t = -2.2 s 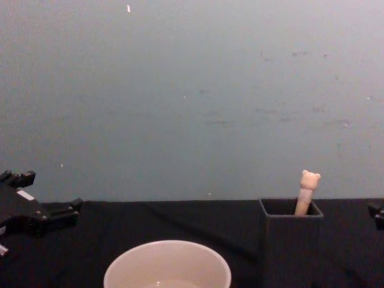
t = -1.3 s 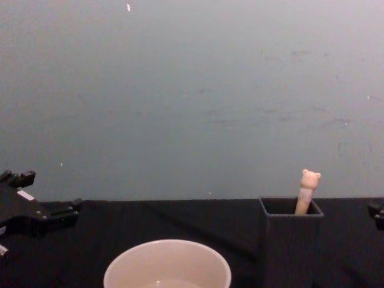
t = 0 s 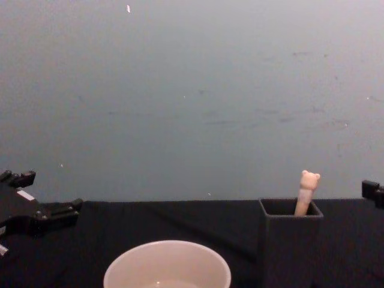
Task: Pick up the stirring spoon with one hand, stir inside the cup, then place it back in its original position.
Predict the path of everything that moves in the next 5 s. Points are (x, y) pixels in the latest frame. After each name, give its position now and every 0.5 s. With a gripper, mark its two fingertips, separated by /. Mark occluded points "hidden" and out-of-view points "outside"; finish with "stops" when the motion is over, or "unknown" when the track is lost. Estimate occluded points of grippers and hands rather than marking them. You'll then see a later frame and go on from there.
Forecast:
robot's right gripper: (367, 189)/outside (343, 192)/(378, 175) (315, 197)/(348, 182) (292, 196)/(326, 183) (288, 195)/(322, 182) (287, 194)/(321, 182) (288, 194)/(322, 182) (294, 191)/(314, 183) (302, 188)/(310, 185) stops

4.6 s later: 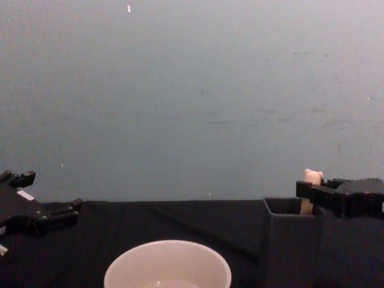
spoon with pink bear handle: (301, 227) (301, 226) (302, 203) (299, 162) (296, 121) (254, 134) (223, 166) (205, 208) (187, 234) (166, 247) (165, 237)
robot's right gripper: (302, 188)/(310, 186) (302, 187)/(310, 185) (304, 159)/(312, 158) (308, 117)/(316, 116) (306, 73)/(314, 73) (268, 72)/(276, 73) (227, 109)/(235, 108) (204, 155)/(212, 151) (183, 181)/(191, 175) (159, 198)/(168, 191) (153, 190)/(162, 184)

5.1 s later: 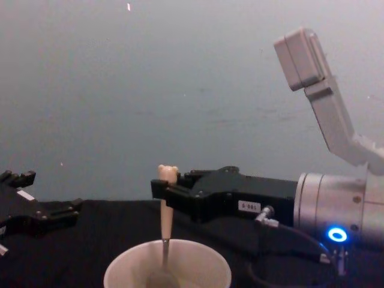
spoon with pink bear handle: (166, 234) (192, 229) (192, 253) (174, 260) (159, 245) (179, 229) (200, 243) (186, 262) (164, 252) (181, 230) (198, 237)
robot's right gripper: (156, 188)/(165, 182) (183, 182)/(191, 177) (196, 200)/(204, 193) (167, 210)/(176, 202) (150, 193)/(160, 187) (173, 181)/(182, 176) (200, 192)/(208, 186) (182, 213)/(190, 206) (152, 204)/(161, 197) (168, 181)/(177, 176) (194, 188)/(203, 182)

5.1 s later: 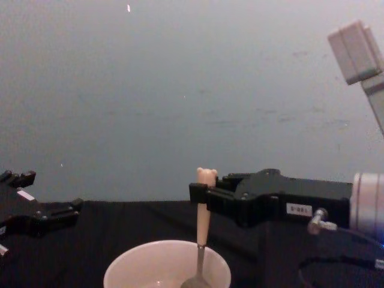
spoon with pink bear handle: (202, 241) (182, 253) (179, 239) (177, 226) (199, 230) (203, 213) (226, 159) (265, 129) (292, 138) (303, 163) (302, 192)
robot's right gripper: (195, 191)/(204, 185) (174, 200)/(182, 193) (144, 198)/(154, 192) (170, 179)/(179, 174) (195, 178)/(204, 174) (202, 158)/(210, 155) (225, 105)/(234, 104) (276, 69)/(284, 70) (316, 79)/(324, 80) (313, 111)/(321, 112) (303, 155)/(311, 154)

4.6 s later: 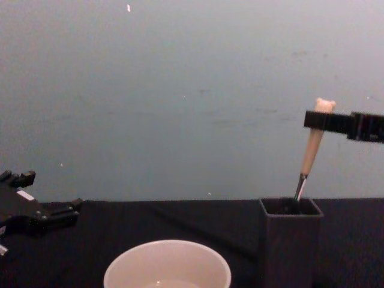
spoon with pink bear handle: (305, 168) (301, 198) (298, 222) (299, 224) stops
robot's right gripper: (310, 120)/(318, 121) (302, 164)/(310, 163) (298, 185)/(306, 184) (298, 189)/(306, 187) (296, 188)/(307, 186) (286, 188)/(314, 183) (308, 125)/(351, 120) (338, 169)/outside (339, 220)/outside stops

